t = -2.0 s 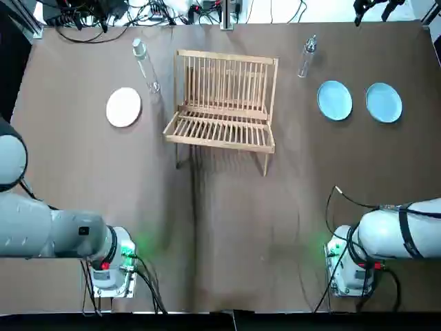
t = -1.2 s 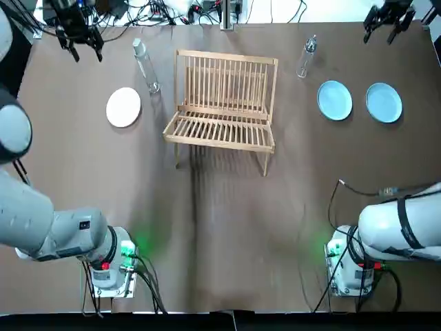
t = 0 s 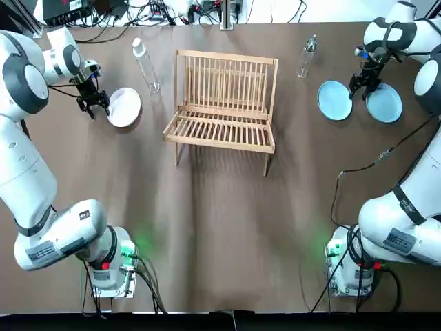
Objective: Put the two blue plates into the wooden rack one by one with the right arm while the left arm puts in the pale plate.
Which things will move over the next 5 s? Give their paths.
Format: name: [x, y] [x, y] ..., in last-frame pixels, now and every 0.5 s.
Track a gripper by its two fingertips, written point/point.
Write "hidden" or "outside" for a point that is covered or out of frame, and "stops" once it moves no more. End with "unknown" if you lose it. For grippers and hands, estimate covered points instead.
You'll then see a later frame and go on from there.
pale pink plate: [123, 107] [121, 110] [121, 108] [118, 107] [137, 112] [169, 99] [178, 106] [187, 112] [195, 118] stops
blue plate: [335, 100] [336, 101] [335, 102] [333, 106] [338, 108] [334, 102] [305, 108] [276, 115] [251, 121] stops
left gripper: [93, 119]/[109, 114] [101, 115]/[107, 114] [104, 111]/[106, 110] [97, 107]/[100, 106] [115, 109]/[117, 109] [145, 102]/[149, 101] [153, 106]/[159, 103] [160, 110]/[169, 105] [162, 110]/[174, 104] [126, 86]/[145, 79] [98, 49]/[121, 47]
right gripper: [350, 98]/[363, 99] [351, 104]/[356, 105] [349, 107]/[352, 108] [347, 108]/[349, 108] [354, 107]/[357, 108] [354, 100]/[357, 101] [325, 109]/[328, 110] [297, 118]/[299, 119] [271, 126]/[274, 128] [268, 125]/[273, 128] [280, 116]/[284, 119]

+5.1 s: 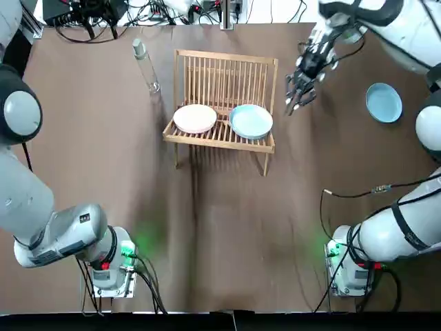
blue plate: [384, 103] [384, 103] [384, 103] [384, 103] [384, 103] [384, 103] [383, 104] [382, 105] [377, 97] [356, 97] [333, 109]
left gripper: [92, 38]/[116, 38] [81, 30]/[106, 30] [79, 29]/[105, 30] [74, 28]/[101, 28] [75, 28]/[101, 30] [79, 29]/[103, 29] stops
right gripper: [285, 112]/[289, 115] [345, 83]/[349, 86] [377, 81]/[382, 85] [396, 94]/[404, 97] [398, 105]/[404, 110] [398, 105]/[400, 107] [398, 104]/[400, 105] [398, 103]/[400, 104] [394, 93]/[397, 93] [377, 88]/[380, 88] [356, 99]/[359, 99]

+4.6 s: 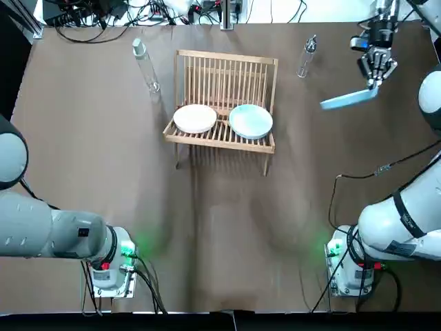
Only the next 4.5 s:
blue plate: [349, 99] [329, 112] [295, 112] [273, 114] [259, 117] [251, 118] stops
right gripper: [371, 89]/[373, 89] [352, 102]/[355, 102] [318, 110]/[320, 110] [295, 115]/[298, 115] [281, 119]/[284, 119] [272, 120]/[277, 122] [282, 108]/[289, 112] [308, 80]/[319, 84] [333, 50]/[353, 53] [354, 13]/[380, 16]

